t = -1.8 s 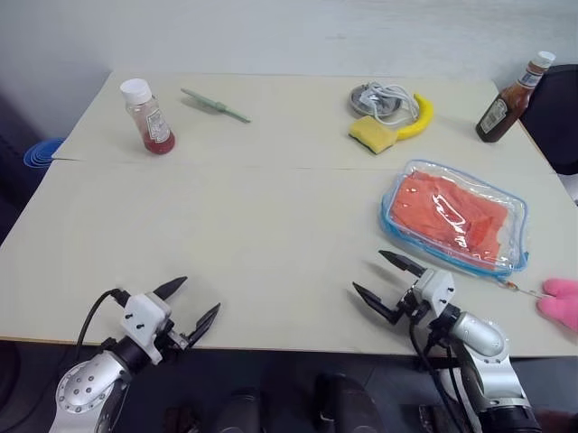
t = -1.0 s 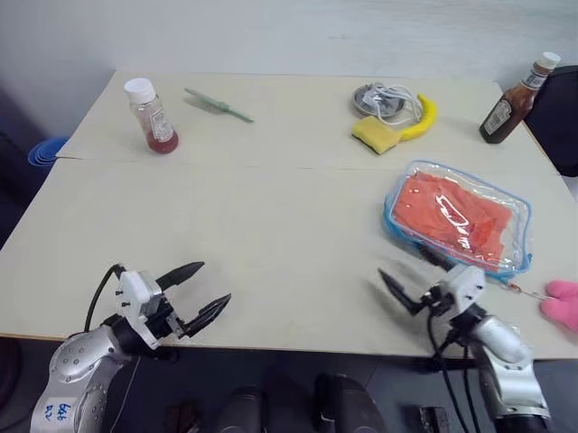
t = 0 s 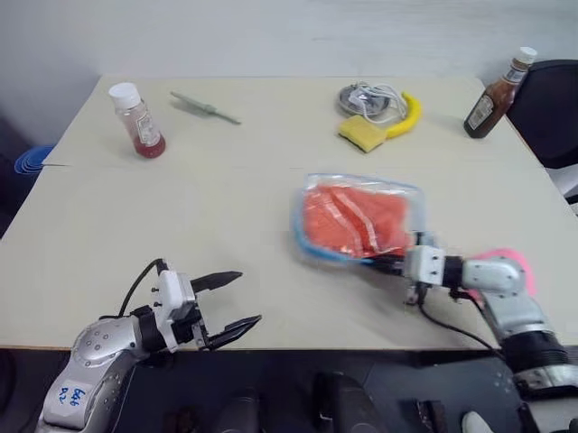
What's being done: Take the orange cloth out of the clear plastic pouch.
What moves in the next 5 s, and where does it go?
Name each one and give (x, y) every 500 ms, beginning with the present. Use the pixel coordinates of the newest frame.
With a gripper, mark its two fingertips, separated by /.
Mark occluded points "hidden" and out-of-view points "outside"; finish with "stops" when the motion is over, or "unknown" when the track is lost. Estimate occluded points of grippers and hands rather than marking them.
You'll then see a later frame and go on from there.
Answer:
clear plastic pouch with blue trim: (359, 219) (312, 207) (316, 207) (320, 207) (323, 207) (323, 207) (323, 207) (323, 207) (323, 207) (331, 207) (319, 207)
orange cloth: (354, 221) (306, 207) (310, 207) (314, 207) (317, 207) (317, 207) (317, 207) (317, 207) (317, 207) (325, 207) (312, 207)
pink plush keychain: (502, 274) (440, 267) (408, 273) (375, 278) (344, 290) (367, 290) (389, 289) (390, 298) (390, 298) (398, 300) (371, 298)
left gripper: (243, 273)/(262, 316) (237, 271)/(258, 309) (246, 270)/(266, 312) (256, 270)/(273, 315) (266, 272)/(281, 318) (304, 276)/(312, 304) (342, 280)/(344, 291) (333, 277)/(335, 292) (318, 266)/(323, 306) (392, 271)/(387, 316) (356, 281)/(355, 305)
right gripper: (363, 257)/(361, 262) (316, 238)/(314, 252) (333, 251)/(331, 260) (349, 263)/(347, 269) (354, 284)/(351, 289) (373, 255)/(369, 275) (393, 227)/(387, 262) (417, 234)/(411, 273) (452, 272)/(446, 313) (467, 284)/(458, 325) (445, 252)/(434, 292)

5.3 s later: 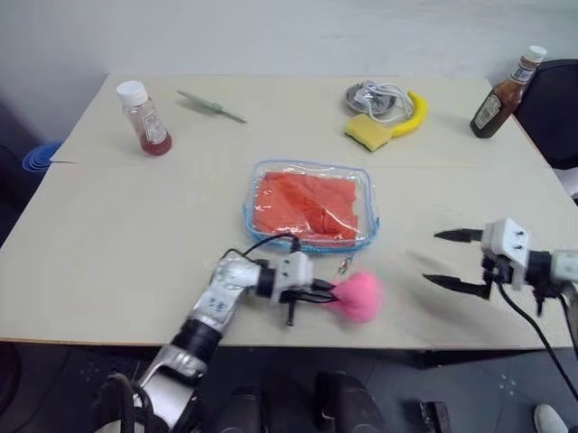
clear plastic pouch with blue trim: (312, 207) (312, 208) (317, 204) (333, 203) (332, 210) (336, 212) (336, 212) (336, 212) (339, 213) (344, 213) (349, 215)
orange cloth: (305, 207) (308, 207) (313, 202) (328, 201) (326, 209) (330, 210) (331, 210) (331, 210) (334, 211) (338, 212) (343, 215)
pink plush keychain: (356, 297) (331, 288) (301, 257) (237, 216) (218, 214) (240, 230) (239, 231) (239, 233) (241, 235) (244, 237) (248, 237)
left gripper: (337, 287)/(339, 299) (316, 283)/(319, 294) (290, 258)/(292, 265) (231, 222)/(233, 225) (213, 209)/(217, 222) (228, 191)/(236, 235) (297, 206)/(292, 240) (300, 224)/(297, 234) (296, 225)/(291, 238) (300, 227)/(297, 235) (307, 228)/(305, 237)
right gripper: (433, 235)/(422, 275) (367, 216)/(369, 244) (363, 237)/(367, 241) (376, 238)/(380, 242) (388, 246)/(389, 261) (407, 261)/(403, 306) (386, 270)/(378, 319) (388, 272)/(378, 320) (392, 265)/(378, 311) (398, 255)/(377, 296) (401, 255)/(377, 294)

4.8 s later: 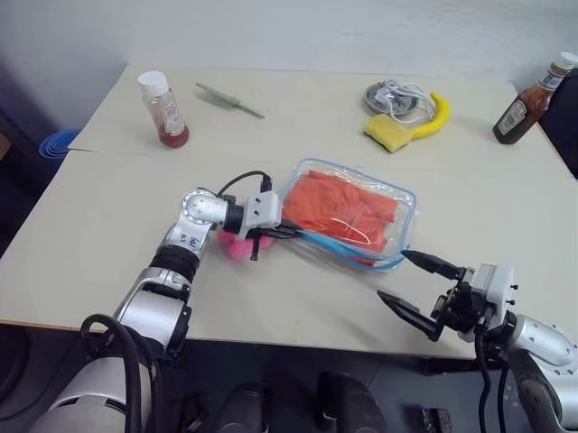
pink plush keychain: (245, 237) (254, 237) (259, 236) (259, 236) (262, 244) (258, 245) (257, 246) (256, 247) stops
left gripper: (303, 229)/(302, 235) (314, 227)/(312, 242) (323, 226)/(321, 246) (323, 232)/(322, 237) (330, 232)/(329, 235) (328, 230)/(327, 233) stops
right gripper: (400, 252)/(377, 290) (402, 261)/(378, 301) (403, 270)/(380, 310) (394, 273)/(373, 316) (345, 226)/(316, 252) (323, 231)/(306, 254) (323, 230)/(296, 251) (333, 227)/(304, 242) (328, 227)/(297, 244) (340, 226)/(311, 240) (322, 224)/(303, 241)

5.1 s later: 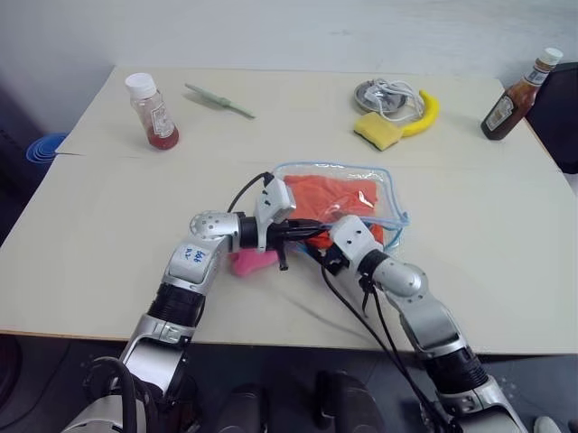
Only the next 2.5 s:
orange cloth: (331, 212) (332, 212) (348, 209) (408, 198) (468, 186) (473, 222)
pink plush keychain: (254, 251) (254, 251) (253, 251) (248, 254) (242, 257) (239, 259)
left gripper: (328, 226)/(327, 229) (328, 225)/(327, 228) (325, 224)/(324, 227) (316, 228)/(315, 231) (306, 232)/(305, 234) (302, 234)/(301, 236)
right gripper: (316, 224)/(300, 241) (313, 225)/(305, 236) (345, 223)/(340, 230) (417, 212)/(407, 221) (490, 200)/(475, 213) (502, 232)/(490, 247)

